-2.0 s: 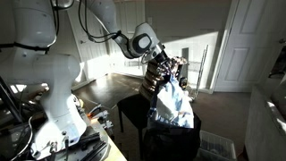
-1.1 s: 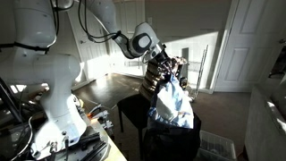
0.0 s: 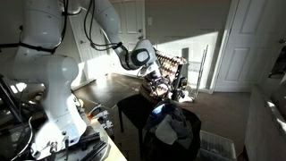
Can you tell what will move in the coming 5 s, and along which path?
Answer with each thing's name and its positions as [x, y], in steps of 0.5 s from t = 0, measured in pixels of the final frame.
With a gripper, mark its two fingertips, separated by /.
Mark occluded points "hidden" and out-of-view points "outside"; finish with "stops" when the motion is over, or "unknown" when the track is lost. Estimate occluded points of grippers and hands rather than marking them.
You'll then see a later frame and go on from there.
blue and white garment: [169, 124] [169, 124] [169, 124] [169, 124] [169, 124] [169, 125] [169, 127] [168, 128] [164, 131] [169, 126] [169, 124]
gripper: [159, 95]/[170, 91] [149, 117]/[160, 116] [153, 125]/[162, 125] [166, 115]/[177, 114] [170, 115]/[175, 115] [168, 119]/[168, 119] [168, 133]/[168, 133] [165, 136]/[165, 136] [157, 141]/[157, 141] [167, 135]/[167, 135] [184, 125]/[184, 125]

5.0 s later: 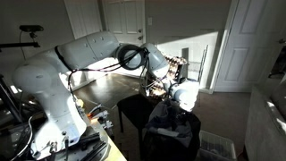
gripper: [184, 125]/[184, 125] [180, 120]/[180, 120] [176, 121]/[177, 121] [172, 119]/[172, 119] [166, 114]/[166, 114] [159, 106]/[159, 106] [157, 103]/[158, 103] [156, 104]/[159, 102] [156, 104]/[162, 102] [165, 106]/[176, 100] [168, 105]/[179, 98]

